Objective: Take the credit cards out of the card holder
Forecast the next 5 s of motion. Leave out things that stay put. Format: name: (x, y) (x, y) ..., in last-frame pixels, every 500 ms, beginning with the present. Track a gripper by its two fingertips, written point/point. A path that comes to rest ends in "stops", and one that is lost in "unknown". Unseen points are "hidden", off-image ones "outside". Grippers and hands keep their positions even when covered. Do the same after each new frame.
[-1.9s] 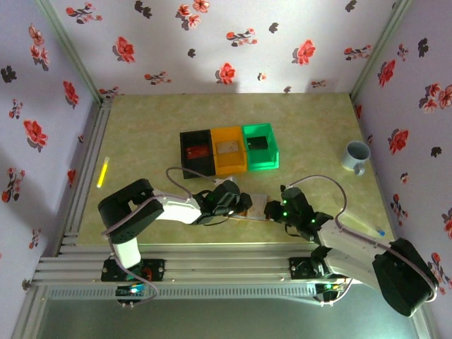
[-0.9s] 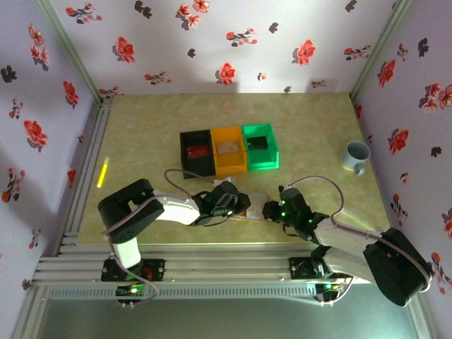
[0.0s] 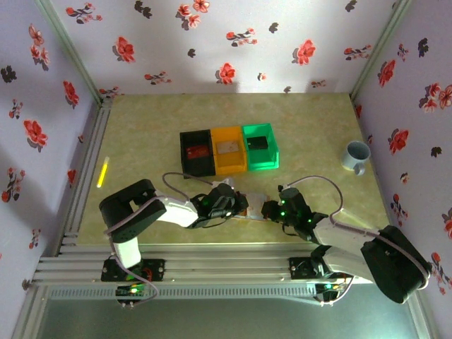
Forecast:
white patterned credit card: (254, 205) (254, 205) (251, 205) (248, 204) (243, 202) (234, 200) (224, 203) (224, 208) (230, 211) (234, 209) (237, 209)
robot's left gripper: (248, 203)/(248, 203) (247, 203)/(247, 203) (244, 203)/(244, 203) (242, 202)/(242, 202) (238, 199)/(238, 199) (230, 196)/(230, 196) (218, 199)/(218, 199) (222, 207)/(222, 207) (227, 203)/(227, 203) (231, 203)/(231, 203) (233, 202)/(233, 202)
robot's right gripper: (263, 207)/(263, 207) (264, 207)/(264, 207) (264, 207)/(264, 207) (264, 207)/(264, 207) (264, 207)/(264, 207) (263, 208)/(263, 208) (255, 201)/(261, 202) (245, 207)/(251, 207) (239, 216)/(243, 213) (236, 215)/(241, 212) (238, 212)/(240, 210)

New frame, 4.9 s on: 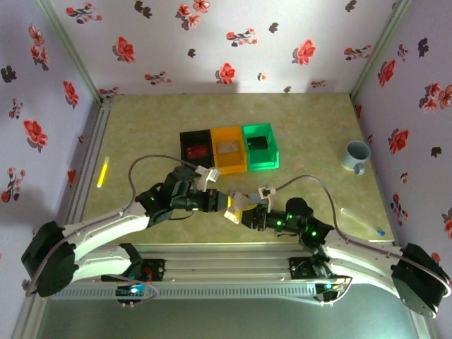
white patterned credit card: (237, 208) (237, 212) (237, 216) (236, 221) (232, 225) (229, 230) (229, 230) (227, 225) (232, 207) (236, 193) (238, 195)
robot's left gripper: (233, 202)/(233, 202) (234, 201)/(234, 201) (226, 202)/(229, 203) (215, 202)/(225, 206) (217, 215)/(226, 218) (225, 219)/(229, 221) (228, 222)/(228, 223) (226, 217)/(226, 217) (222, 194)/(222, 194) (230, 191)/(230, 191) (230, 191)/(230, 191)
robot's right gripper: (236, 213)/(239, 211) (242, 209)/(242, 208) (244, 211)/(244, 211) (238, 224)/(238, 224) (234, 228)/(234, 228) (232, 231)/(232, 231) (232, 231)/(232, 231) (238, 225)/(242, 216) (243, 212)/(248, 207) (250, 201)/(252, 198) (250, 202)/(252, 200)

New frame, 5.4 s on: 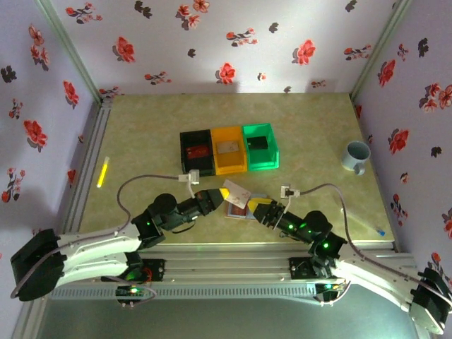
white patterned credit card: (236, 194) (238, 195) (240, 197) (239, 203) (233, 212) (227, 220) (225, 218) (221, 210) (221, 187) (221, 164) (223, 155)
robot's left gripper: (228, 191)/(228, 191) (232, 193)/(232, 193) (231, 193)/(234, 193) (207, 190)/(214, 190) (217, 209)/(221, 211) (220, 216)/(221, 216) (220, 216)/(220, 216) (214, 207)/(214, 207) (210, 187)/(210, 187) (215, 161)/(215, 161) (221, 149)/(221, 149)
robot's right gripper: (250, 202)/(252, 200) (245, 201)/(247, 200) (246, 200)/(246, 200) (247, 209)/(247, 209) (239, 220)/(239, 220) (237, 222)/(237, 222) (236, 222)/(236, 220) (243, 219)/(245, 212) (257, 200)/(274, 193) (280, 192)/(304, 187) (294, 194)/(319, 188)

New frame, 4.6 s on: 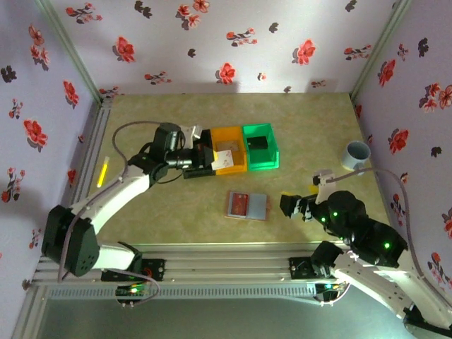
white patterned credit card: (221, 160) (223, 154) (225, 149) stops
robot's left gripper: (216, 156)/(216, 156) (222, 149)/(222, 149) (225, 145)/(225, 145) (226, 142)/(226, 142) (227, 139)/(227, 139) (227, 138)/(227, 138) (228, 138)/(228, 138) (228, 139)/(228, 139) (227, 137)/(228, 137) (225, 133)/(228, 132) (223, 124)/(226, 122)
robot's right gripper: (283, 193)/(308, 187) (294, 194)/(319, 188) stops

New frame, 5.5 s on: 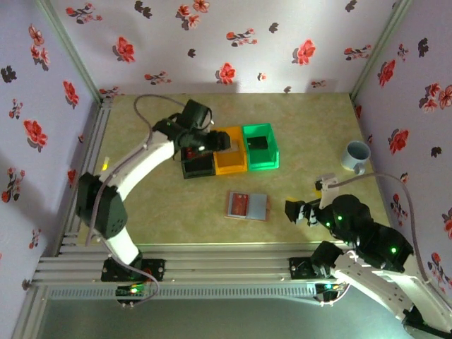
robot's left gripper: (214, 148)/(228, 145) (197, 182)/(223, 180) (181, 184)/(208, 182) (194, 199)/(218, 198) (199, 208)/(223, 206) (205, 210)/(230, 209) (206, 211)/(231, 209) (206, 213)/(229, 211) stops
robot's right gripper: (288, 198)/(312, 190) (276, 198)/(300, 191) (260, 201)/(281, 197) (247, 204)/(266, 204) (245, 205)/(257, 207) (244, 206)/(252, 207) stops

